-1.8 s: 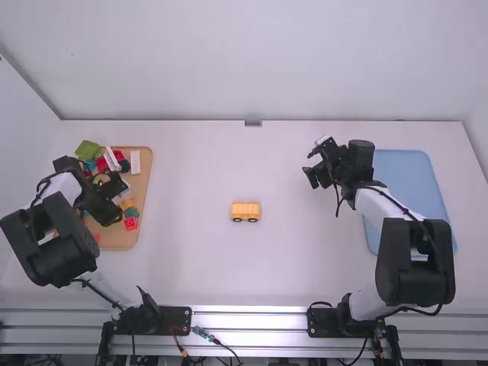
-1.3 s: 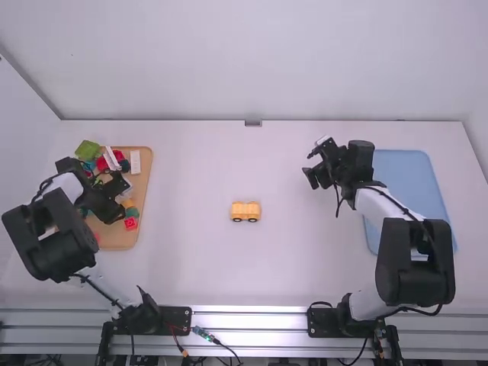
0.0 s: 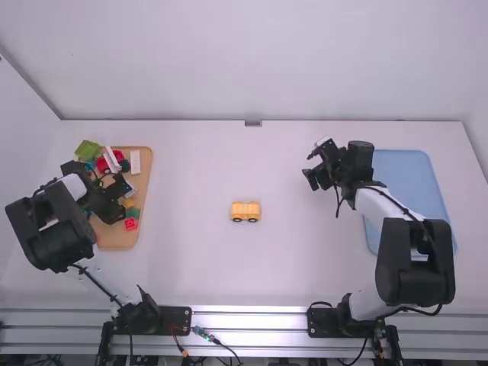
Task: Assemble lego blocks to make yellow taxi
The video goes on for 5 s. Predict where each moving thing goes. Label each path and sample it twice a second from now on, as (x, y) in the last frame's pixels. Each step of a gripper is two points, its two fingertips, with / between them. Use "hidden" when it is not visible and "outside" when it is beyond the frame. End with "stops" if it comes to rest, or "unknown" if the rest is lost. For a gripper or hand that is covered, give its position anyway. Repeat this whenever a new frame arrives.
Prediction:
yellow lego roof block: (127, 204) (125, 202) (125, 201) (125, 201) (125, 202) (125, 202) (124, 202) (123, 198) (119, 180) (115, 162) (195, 162)
white lego brick: (122, 192) (133, 181) stops
robot's left gripper: (114, 207)/(124, 217) (115, 199)/(125, 210) (116, 198)/(126, 209) (117, 197)/(127, 207) (115, 196)/(126, 205) (116, 195)/(128, 206) (120, 199)/(128, 205) (121, 201)/(126, 204) (115, 191)/(120, 195) (113, 158)/(119, 160) (191, 159)/(195, 164)

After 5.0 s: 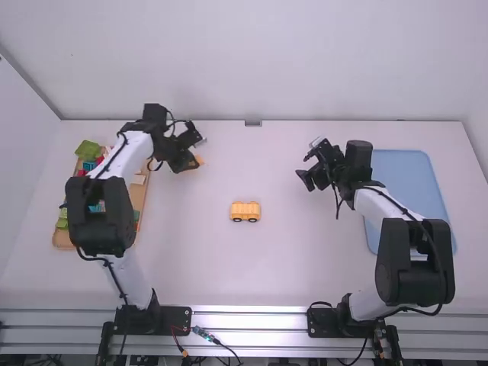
yellow lego roof block: (195, 162) (226, 176) (233, 195) (236, 203) (237, 203) (238, 204) (238, 206) (239, 208) (245, 210) (245, 208) (246, 205)
robot's left gripper: (191, 159)/(195, 164) (226, 172)/(227, 178) (234, 192)/(234, 199) (237, 199)/(237, 206) (239, 201)/(239, 208) (239, 200)/(238, 208) (238, 201)/(238, 209) (238, 203)/(238, 210) (244, 205)/(244, 212) (243, 202)/(244, 209) (243, 199)/(244, 206)
robot's right gripper: (297, 171)/(319, 152) (275, 197)/(284, 172) (264, 214)/(267, 187) (262, 217)/(267, 188) (252, 222)/(254, 194) (242, 225)/(243, 198) (244, 222)/(246, 201) stops

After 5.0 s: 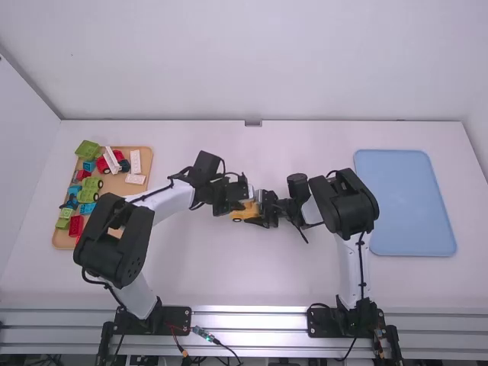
robot's left gripper: (243, 199)/(244, 206) (244, 198)/(244, 205) (243, 201)/(244, 208) (247, 203)/(247, 210) (246, 203)/(246, 210) (246, 204)/(246, 211) (247, 204)/(248, 211) (249, 203)/(250, 210) (249, 200)/(250, 220) (223, 161)/(228, 194) (208, 170)/(222, 198)

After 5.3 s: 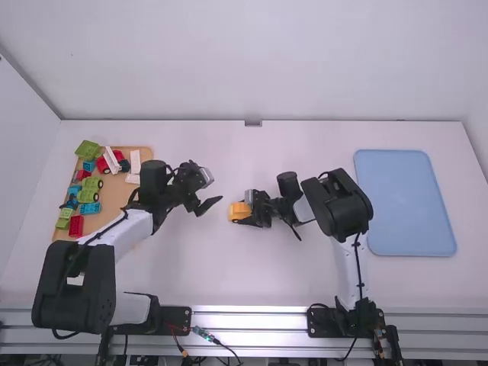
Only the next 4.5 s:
yellow lego car base: (243, 213) (292, 192) (341, 171) (392, 202) (393, 208) (393, 210) (393, 210) hidden (393, 210) (393, 210)
yellow lego roof block: (242, 208) (292, 187) (341, 165) (393, 198) (396, 204) (399, 207) hidden hidden (399, 207) (399, 207)
robot's left gripper: (205, 170)/(221, 196) (202, 167)/(220, 192) (194, 165)/(215, 187) (187, 166)/(211, 183) (187, 166)/(211, 184) (184, 147)/(210, 163) (158, 123)/(191, 130) (147, 132)/(177, 134) (149, 158)/(169, 159) (156, 193)/(163, 194)
robot's right gripper: (238, 219)/(239, 205) (248, 203)/(250, 188) (331, 174)/(345, 164) (384, 203)/(402, 201) (378, 203)/(407, 203) (367, 179)/(398, 174) (326, 150)/(356, 138) (318, 155)/(345, 146) (335, 176)/(354, 176) (340, 208)/(347, 209)

